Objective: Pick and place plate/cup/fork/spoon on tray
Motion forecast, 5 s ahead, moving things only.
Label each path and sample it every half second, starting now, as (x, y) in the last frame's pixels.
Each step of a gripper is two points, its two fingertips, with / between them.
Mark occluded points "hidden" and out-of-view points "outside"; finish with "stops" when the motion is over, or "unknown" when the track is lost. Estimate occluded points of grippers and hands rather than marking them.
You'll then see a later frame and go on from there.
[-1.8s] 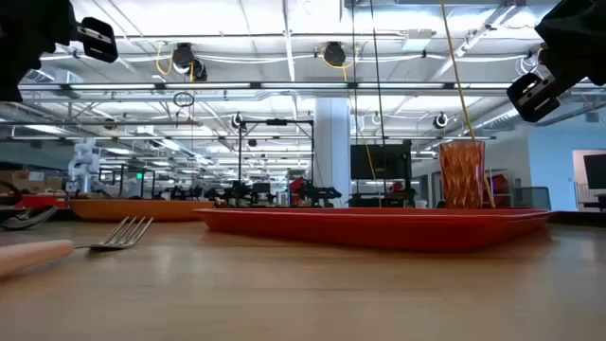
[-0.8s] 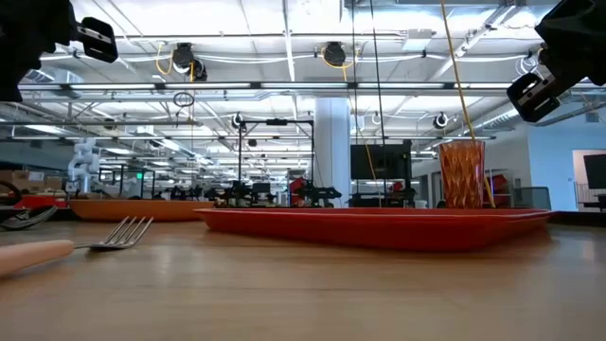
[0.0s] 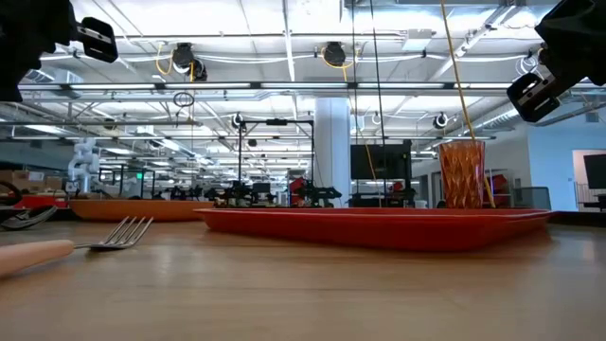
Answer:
robot's left gripper: outside outside outside outside outside (172, 52)/(167, 40) (203, 70)/(204, 63) (226, 100)/(228, 100) (233, 110)/(235, 112) (230, 113)/(231, 115) (223, 129)/(224, 133)
robot's right gripper: (543, 49)/(543, 49) (543, 49)/(543, 49) (542, 45)/(542, 45) outside (480, 19)/(479, 20) (409, 14)/(411, 20) (373, 23)/(377, 20) (389, 45)/(395, 41) (424, 115)/(430, 111) (435, 141)/(444, 139) (451, 162)/(457, 160)

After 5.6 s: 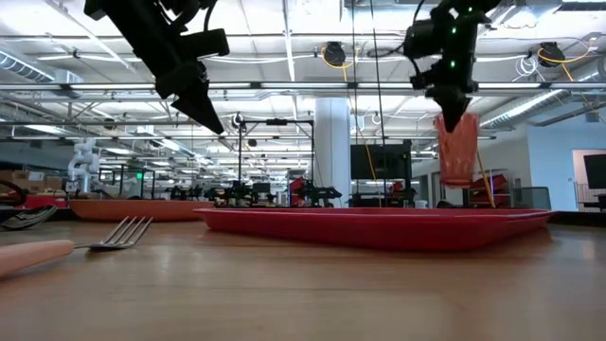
orange faceted cup: (457, 151) (394, 154) (375, 165) (375, 171) (374, 180) stops
orange round plate: (142, 210) (142, 210) (142, 210) (142, 210) (142, 210) (142, 210) (142, 210) (142, 207) (172, 154) (269, 109) (332, 158)
robot's left gripper: (224, 129)/(224, 132) (227, 126)/(228, 129) (227, 126)/(227, 130) (226, 127)/(227, 130) (215, 134)/(217, 137) (160, 162)/(163, 168) (160, 193)/(161, 198) (161, 215)/(161, 218) (197, 138)/(197, 138) (269, 89)/(269, 89) (356, 137)/(356, 137)
robot's right gripper: (439, 130)/(439, 130) (391, 137)/(391, 137) (372, 144)/(372, 144) (374, 150)/(374, 150) (372, 150)/(373, 151) (370, 80)/(373, 83) (388, 37)/(392, 44) (407, 54)/(410, 58) (417, 48)/(420, 51) (445, 38)/(449, 42) (461, 37)/(463, 42)

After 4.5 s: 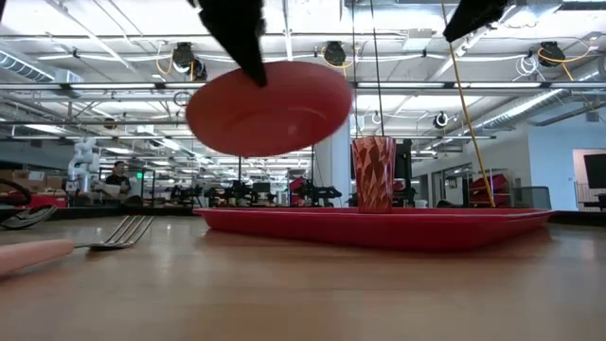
orange round plate: (269, 109) (332, 158) (369, 184) (389, 195) (403, 204) (396, 208) stops
robot's left gripper: (269, 89)/(269, 89) (356, 137)/(356, 137) (366, 174)/(366, 174) (380, 158)/(381, 161) (364, 167)/(364, 171) (305, 218)/(299, 224) (303, 175)/(298, 182) (362, 152)/(361, 154) (353, 186)/(350, 187) (350, 217)/(349, 223) (366, 205)/(368, 214)
robot's right gripper: (445, 38)/(449, 42) (461, 37)/(463, 42) (459, 36)/(460, 42) (459, 36)/(461, 42) (463, 39)/(465, 45) (463, 39)/(465, 45) (464, 39)/(465, 46) (466, 47)/(467, 53) (475, 82)/(475, 86) (465, 66)/(466, 72) (461, 63)/(461, 69)

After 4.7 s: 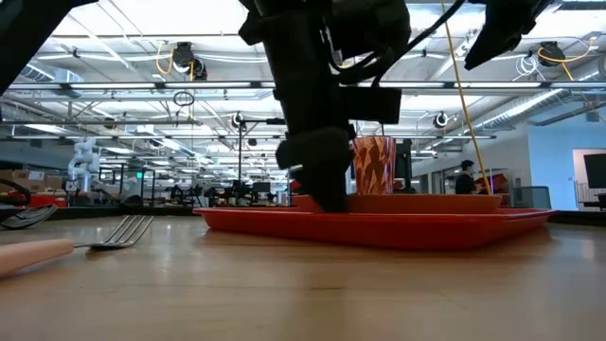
orange faceted cup: (374, 180) (374, 180) (374, 180) (374, 180) (374, 180) (374, 180) (374, 180) (373, 180) (388, 179) (440, 176) (457, 174)
orange round plate: (397, 208) (401, 208) (406, 208) (409, 208) (409, 208) (409, 208) (408, 208) (406, 208) (408, 208) (449, 209) (424, 206)
red rectangular tray: (376, 226) (376, 226) (376, 226) (376, 226) (376, 226) (376, 226) (375, 226) (374, 226) (386, 228) (437, 230) (426, 225)
robot's left gripper: (345, 215)/(344, 224) (357, 211)/(358, 220) (351, 177)/(350, 187) (314, 151)/(311, 159) (305, 139)/(289, 142) (275, 197)/(251, 201) (295, 207)/(275, 212) (268, 224)/(258, 229) (234, 221)/(219, 225) (236, 217)/(227, 219) (208, 209)/(201, 209)
robot's right gripper: (462, 64)/(462, 70) (464, 66)/(465, 71) (461, 63)/(462, 69) (467, 65)/(467, 71) (481, 80)/(482, 84) (481, 116)/(484, 117) (481, 117)/(483, 118) (475, 115)/(478, 115) (475, 115)/(478, 115) (475, 115)/(478, 115) (489, 119)/(492, 121)

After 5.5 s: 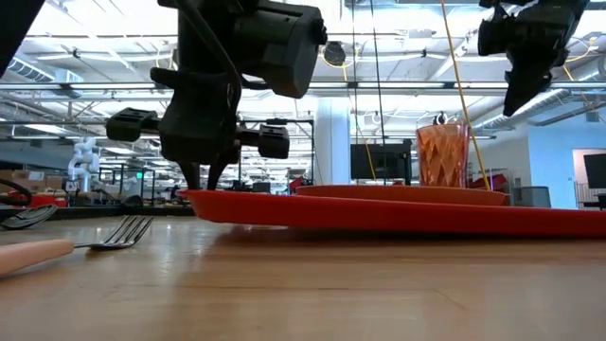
orange faceted cup: (442, 172) (412, 178) (412, 178) (412, 178) (412, 178) (412, 178) (418, 177) (408, 176) stops
orange round plate: (401, 202) (383, 208) (383, 208) (383, 208) (383, 208) (383, 208) (384, 208) (347, 208) (337, 208) stops
red rectangular tray: (405, 215) (388, 224) (388, 224) (388, 224) (388, 224) (388, 224) (388, 224) (340, 224) (328, 224) stops
fork with peach handle: (64, 247) (64, 247) (64, 247) (64, 247) (64, 247) (64, 247) (64, 247) (31, 247) (23, 247) stops
robot's left gripper: (202, 199)/(195, 199) (207, 198)/(183, 203) (205, 180)/(205, 192) (238, 192)/(252, 199) (261, 154)/(276, 160) (240, 76)/(255, 80) (207, 82)/(221, 89) (191, 98)/(205, 106) (184, 104)/(198, 112) (143, 144)/(153, 156) (143, 172)/(151, 183)
robot's right gripper: (504, 108)/(505, 117) (523, 138)/(524, 143) (512, 156)/(517, 157) (501, 158)/(506, 159) (516, 185)/(522, 185) (513, 204)/(522, 204) (530, 213)/(540, 214) (500, 187)/(508, 199) (495, 170)/(502, 179) (488, 175)/(491, 185) (438, 7)/(425, 32)

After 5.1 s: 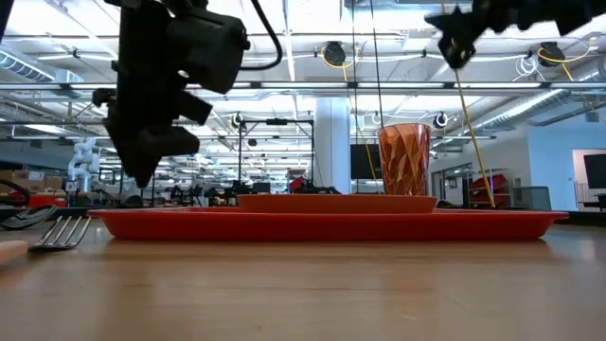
orange faceted cup: (405, 175) (405, 175) (405, 175) (406, 175) (411, 175) (411, 175) (413, 175) (414, 175) (415, 175) (421, 175) (423, 175)
orange round plate: (337, 208) (337, 208) (337, 208) (339, 208) (347, 208) (346, 208) (346, 208) (345, 208) (348, 208) (360, 208) (365, 208)
red rectangular tray: (328, 224) (328, 224) (328, 224) (330, 224) (341, 224) (339, 224) (340, 224) (339, 224) (343, 224) (360, 224) (365, 224)
robot's left gripper: (131, 176)/(140, 187) (129, 191)/(145, 199) (136, 197)/(156, 202) (122, 204)/(142, 211) (142, 220)/(161, 225) (152, 215)/(168, 221) (160, 213)/(171, 218) (169, 213)/(170, 213) (170, 212)/(171, 213) (191, 199)/(192, 199) (182, 190)/(184, 191)
robot's right gripper: outside/(424, 7) (427, 5)/(416, 21) outside/(420, 6) (425, 2)/(417, 12) (426, 9)/(419, 20) (427, 13)/(420, 23) stops

